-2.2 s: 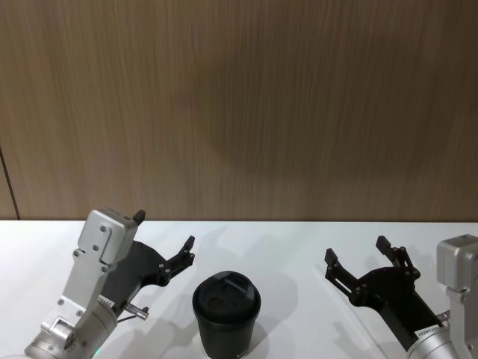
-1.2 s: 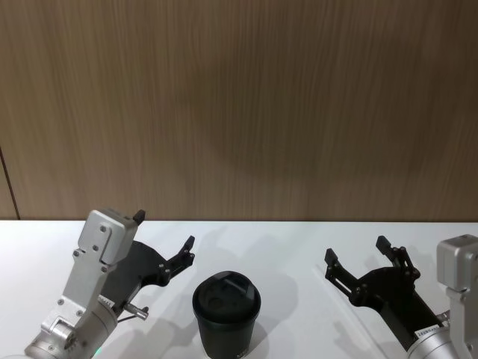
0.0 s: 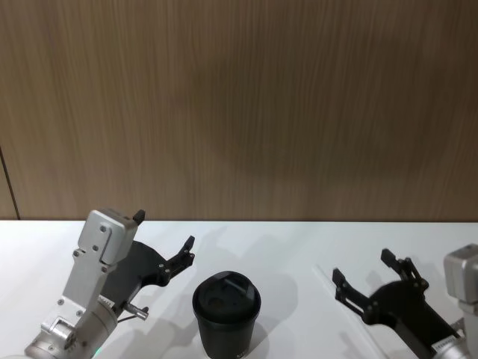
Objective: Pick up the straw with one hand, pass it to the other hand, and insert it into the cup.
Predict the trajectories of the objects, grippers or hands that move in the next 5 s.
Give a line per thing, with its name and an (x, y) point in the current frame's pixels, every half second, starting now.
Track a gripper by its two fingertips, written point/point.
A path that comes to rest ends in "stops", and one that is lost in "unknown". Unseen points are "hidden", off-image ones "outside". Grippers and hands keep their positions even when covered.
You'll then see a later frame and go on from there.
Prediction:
robot's right gripper: (337, 270)/(385, 250) (346, 321)/(388, 293) (345, 349)/(385, 320) (347, 357)/(387, 332) outside/(390, 339) outside/(390, 344) outside/(383, 348) outside/(381, 350) outside/(379, 351) outside/(378, 352) (365, 358)/(376, 354)

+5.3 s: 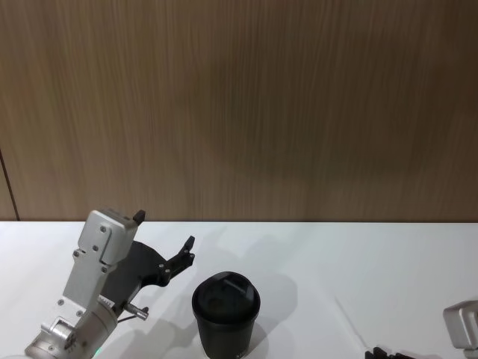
white straw: (341, 313) (335, 316) (339, 302) (339, 243) (338, 182) (334, 127) (332, 103) (333, 98) stops
robot's left gripper: (143, 212)/(190, 238) (143, 212)/(190, 238) (143, 212)/(190, 238) (143, 212)/(190, 238) (143, 212)/(190, 238) (143, 212)/(190, 238) (146, 208)/(194, 234) (159, 192)/(206, 214) (177, 170)/(220, 187) (202, 142)/(239, 151) (237, 111)/(262, 112)
robot's right gripper: (367, 358)/(375, 355) (371, 358)/(373, 357) (373, 340)/(374, 339) (375, 291)/(377, 290) (376, 229)/(378, 228) (376, 189)/(377, 188) (377, 176)/(379, 176) (378, 173)/(379, 172) stops

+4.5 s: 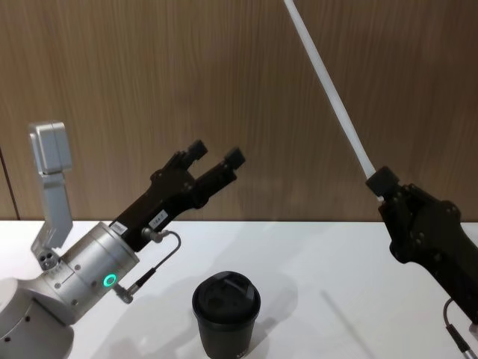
robot's left gripper: (202, 142)/(239, 151) (237, 111)/(262, 112) (287, 84)/(304, 83) (329, 74)/(345, 75) (325, 75)/(343, 79) (314, 79)/(333, 84) (314, 85)/(333, 89) (314, 90)/(333, 92) (323, 90)/(342, 92) (326, 91)/(344, 92) (329, 91)/(347, 93)

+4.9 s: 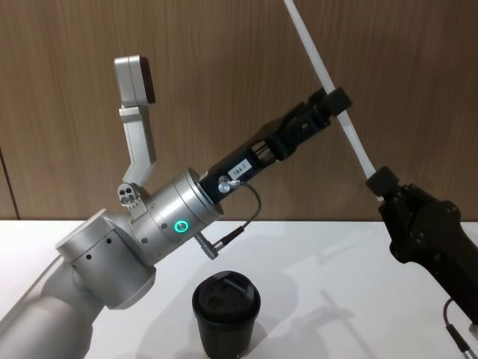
white straw: (333, 96) (333, 96) (333, 96) (332, 96) (330, 97) (330, 98) (319, 114) (285, 143) (241, 171) (234, 184) (227, 197)
robot's left gripper: (327, 91)/(346, 93) (337, 89)/(355, 92) (344, 88)/(355, 90) (345, 92)/(347, 93) (344, 93)/(345, 93) (344, 94)/(345, 94) (335, 118)/(337, 118) (300, 153)/(301, 154) (250, 180)/(251, 182) (238, 194)/(240, 196) (234, 205)/(236, 207)
robot's right gripper: (378, 172)/(379, 171) (378, 172)/(379, 171) (378, 172)/(379, 171) (378, 172)/(379, 171) (376, 171)/(380, 169) (363, 172)/(385, 161) (355, 178)/(394, 158) stops

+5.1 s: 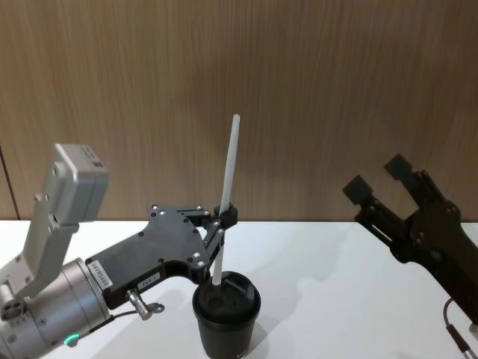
white straw: (226, 200) (221, 211) (222, 221) (225, 229) (230, 232) (233, 233) (230, 254) (219, 295) stops
robot's left gripper: (233, 207)/(235, 209) (224, 218)/(226, 220) (227, 226)/(229, 228) (230, 234)/(231, 236) (235, 235)/(236, 237) (237, 235)/(239, 237) (237, 231)/(246, 241) (230, 221)/(257, 250) (219, 189)/(260, 231) (189, 151)/(238, 190) (151, 141)/(206, 176)

